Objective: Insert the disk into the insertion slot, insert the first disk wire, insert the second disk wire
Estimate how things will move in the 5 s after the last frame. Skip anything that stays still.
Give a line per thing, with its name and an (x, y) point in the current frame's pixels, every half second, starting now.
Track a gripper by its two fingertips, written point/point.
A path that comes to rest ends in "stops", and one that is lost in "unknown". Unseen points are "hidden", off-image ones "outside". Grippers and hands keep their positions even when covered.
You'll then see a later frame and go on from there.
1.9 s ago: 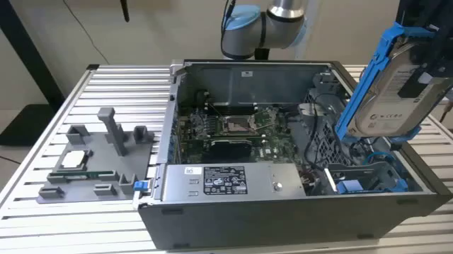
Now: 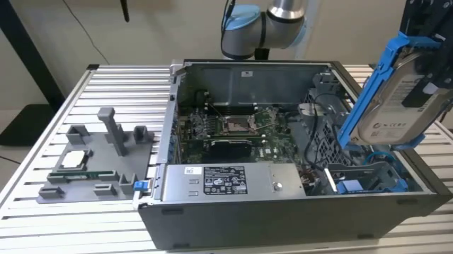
hard disk in blue caddy: (402, 96) (401, 101) (399, 106) (397, 111) (395, 115) (396, 119) (397, 122) (394, 126) (391, 130) (389, 134) (387, 137)
gripper: (404, 98)/(404, 98) (404, 104)/(404, 104) (402, 109)/(402, 109) (399, 113)/(399, 113) (396, 116)/(396, 116) (394, 120)/(394, 120) (398, 123)/(398, 123) (396, 127)/(396, 127) (392, 132)/(392, 132) (390, 135)/(390, 135) (388, 138)/(388, 138)

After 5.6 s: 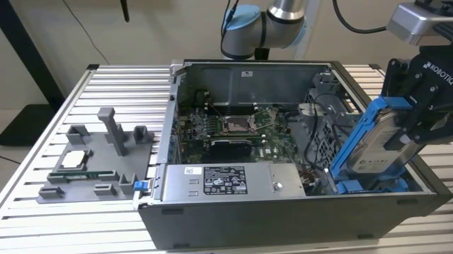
hard disk in blue caddy: (384, 140) (383, 141) (381, 142) (380, 144) (378, 147) (376, 148) (372, 154) (358, 181) (352, 192) stops
gripper: (386, 141)/(386, 141) (384, 142)/(384, 142) (383, 142)/(383, 142) (381, 144)/(381, 144) (377, 147)/(377, 147) (374, 149)/(374, 149) (374, 149)/(374, 149) (365, 124)/(395, 167) (369, 118)/(400, 161) (370, 114)/(402, 157) (369, 112)/(399, 155)

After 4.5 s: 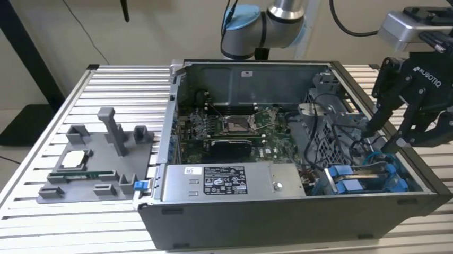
gripper: (370, 114)/(402, 157) (369, 112)/(399, 155) (363, 110)/(391, 152) (359, 110)/(386, 150) (359, 110)/(387, 150) (358, 109)/(387, 149) (358, 108)/(388, 149) (358, 108)/(389, 148) (358, 108)/(389, 148) (368, 132)/(368, 132) (369, 133)/(369, 133)

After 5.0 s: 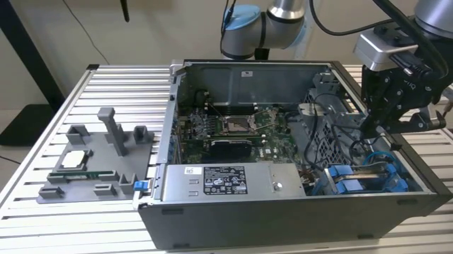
gripper: (369, 133)/(369, 133) (371, 135)/(371, 135) (372, 137)/(372, 137) (372, 138)/(372, 138) (377, 140)/(377, 140) (379, 145)/(379, 145) (379, 149)/(379, 149) (379, 151)/(379, 151) stops

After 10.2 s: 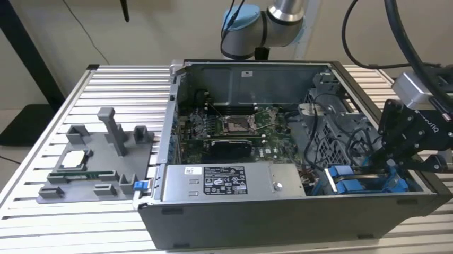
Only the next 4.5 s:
gripper: (377, 163)/(377, 163) (376, 164)/(376, 164) (376, 165)/(376, 165) (369, 140)/(394, 184) (371, 136)/(397, 180) (376, 130)/(403, 175) (379, 126)/(407, 171) (381, 124)/(410, 168) (385, 120)/(415, 164) (387, 118)/(417, 162)

